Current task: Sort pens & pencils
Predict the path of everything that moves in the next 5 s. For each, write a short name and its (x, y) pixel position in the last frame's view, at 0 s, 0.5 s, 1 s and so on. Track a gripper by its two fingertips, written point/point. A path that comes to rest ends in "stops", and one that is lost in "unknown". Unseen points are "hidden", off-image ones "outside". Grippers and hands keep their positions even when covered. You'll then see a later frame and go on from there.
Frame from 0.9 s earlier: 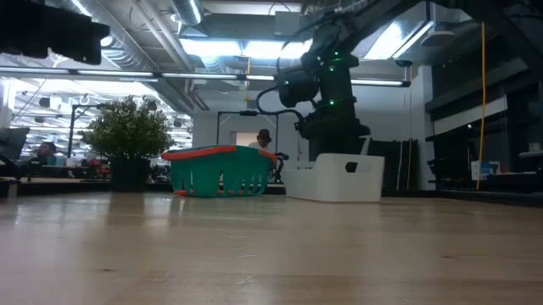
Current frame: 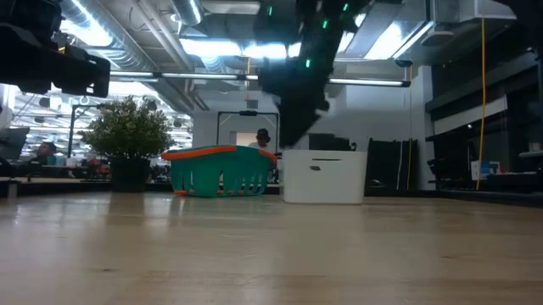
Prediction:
robot's left gripper: (100, 72)/(80, 67) (103, 73)/(84, 68) (104, 67)/(85, 60) (111, 66)/(94, 59) (118, 67)/(104, 61) (120, 72)/(106, 66) stops
robot's right gripper: (285, 151)/(292, 150) (283, 12)/(286, 23) outside/(365, 8) (434, 30)/(419, 45) (433, 84)/(421, 93) (418, 101)/(414, 103) (427, 96)/(418, 101) (430, 92)/(420, 98) (448, 64)/(432, 76) (442, 67)/(428, 79) (442, 67)/(428, 80)

